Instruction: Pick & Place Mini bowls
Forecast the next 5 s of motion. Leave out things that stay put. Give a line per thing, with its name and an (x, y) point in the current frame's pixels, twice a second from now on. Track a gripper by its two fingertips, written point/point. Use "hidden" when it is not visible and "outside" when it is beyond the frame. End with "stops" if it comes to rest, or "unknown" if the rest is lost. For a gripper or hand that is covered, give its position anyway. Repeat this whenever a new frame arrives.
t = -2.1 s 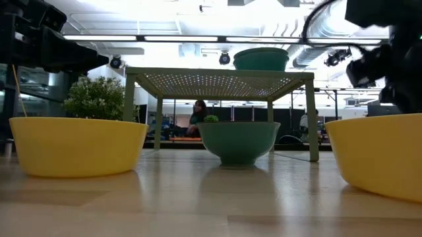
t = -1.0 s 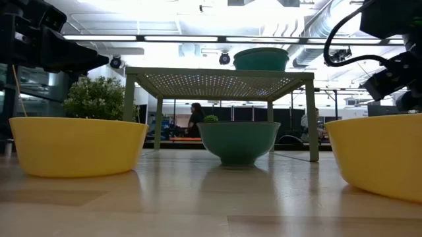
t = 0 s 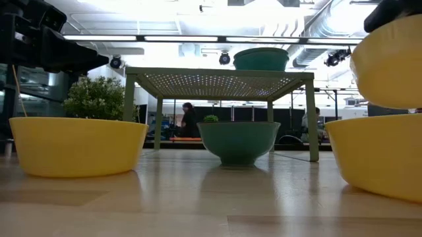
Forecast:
yellow plastic bowl: (398, 63) (393, 63) (392, 62) (383, 48) (366, 28) (336, 15) (319, 5) (307, 5) (290, 7) (277, 8) (272, 7)
robot's left gripper: (107, 60)/(96, 55) (101, 48)/(87, 33) (104, 48)/(90, 36) (110, 52)/(102, 48) (112, 35)/(100, 33) (161, 14)/(145, 19) outside outside/(239, 0) outside/(238, 4) outside/(235, 8) (239, 5)/(237, 7)

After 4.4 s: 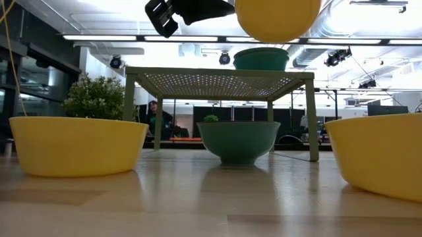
yellow plastic bowl: (278, 9) (273, 7) (268, 5) (263, 4) (242, 26) (219, 43) (194, 52) (188, 58) (188, 61) stops
robot's left gripper: outside/(235, 8) outside/(238, 5) (236, 10)/(236, 10) (235, 17)/(235, 17) (214, 57)/(214, 57) (185, 40)/(184, 40) (163, 52)/(163, 52) (164, 63)/(164, 63) (166, 63)/(166, 63) (165, 67)/(165, 67) (164, 66)/(163, 66)
robot's right gripper: outside outside outside outside outside outside outside outside outside/(330, 4) (342, 10)/(336, 24) (343, 8)/(335, 23)

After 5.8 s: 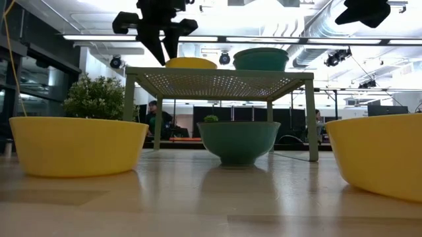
robot's left gripper: (174, 64)/(164, 65) (162, 51)/(151, 50) (150, 30)/(140, 27) (145, 25)/(135, 22) (113, 58)/(103, 55) (105, 96)/(94, 94) (92, 123)/(84, 122) (81, 134)/(73, 132) (76, 137)/(73, 136) (75, 135)/(75, 135) (82, 98)/(82, 98)
robot's right gripper: (345, 8)/(337, 23) (345, 8)/(337, 23) (349, 14)/(341, 28) (351, 18)/(343, 31) (352, 19)/(344, 32) (351, 16)/(342, 30) (353, 16)/(343, 30) (353, 15)/(343, 30) (353, 15)/(344, 30) (354, 15)/(344, 30) (358, 14)/(348, 31)

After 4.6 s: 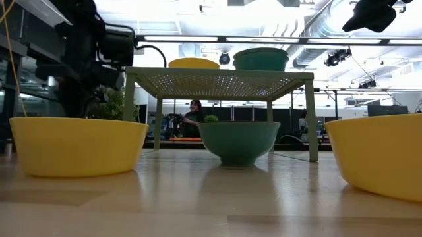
yellow plastic bowl: hidden (67, 88) (100, 49) (157, 29) (182, 39) (188, 45) (188, 51) (188, 57) (188, 61) stops
robot's left gripper: (76, 129)/(76, 129) (83, 90)/(83, 90) (109, 50)/(109, 50) (167, 28)/(167, 28) (183, 49)/(183, 49) (192, 47)/(192, 47) (198, 54)/(198, 54) (194, 64)/(194, 64) (193, 64)/(193, 64) (194, 64)/(193, 62) (194, 60)/(191, 57)
robot's right gripper: (354, 15)/(345, 30) (358, 15)/(348, 31) (358, 16)/(347, 31) (356, 16)/(346, 31) (361, 19)/(350, 33) (359, 22)/(348, 35) (360, 23)/(349, 36) (360, 23)/(349, 36) (360, 23)/(349, 36) (362, 25)/(351, 38) (364, 25)/(353, 38)

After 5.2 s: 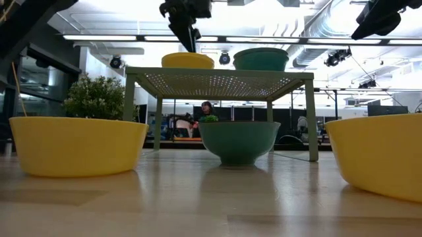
yellow plastic bowl: (78, 147) (78, 147) (78, 147) (78, 147) (78, 147) (78, 147) (78, 147) (74, 145) (55, 137) (54, 142) (53, 147)
robot's left gripper: (193, 55)/(190, 52) (195, 23)/(190, 19) (142, 30)/(132, 22) (104, 28)/(87, 19) (77, 38)/(59, 29) (83, 18)/(60, 4) (73, 45)/(40, 30) (90, 115)/(68, 110) (99, 131)/(81, 127) (146, 96)/(141, 86) (139, 98)/(147, 87)
robot's right gripper: (366, 25)/(354, 39) (376, 24)/(362, 40) (382, 29)/(368, 44) (381, 29)/(368, 44) (382, 29)/(368, 44) (381, 29)/(367, 44) (382, 29)/(367, 44) (382, 29)/(367, 44) (383, 28)/(368, 43) (416, 22)/(388, 41) outside/(418, 65)

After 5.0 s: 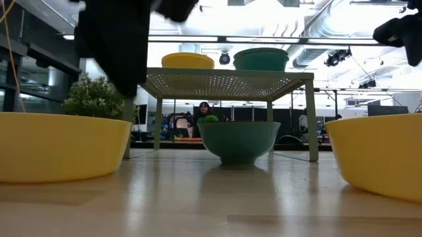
yellow plastic bowl: (53, 147) (53, 147) (56, 147) (71, 127) (128, 52) (170, 33) (188, 18) (197, 11) (206, 8) (211, 10) (196, 23)
robot's left gripper: (139, 98)/(147, 87) (98, 127)/(105, 121) (96, 133)/(104, 129) (86, 153)/(88, 153) (131, 39)/(131, 39) (190, 23)/(190, 23) (187, 11)/(187, 11) outside (197, 3)/(197, 3) (196, 8)/(196, 8) (173, 25)/(173, 25)
robot's right gripper: outside/(418, 65) outside outside outside outside outside outside outside outside outside outside

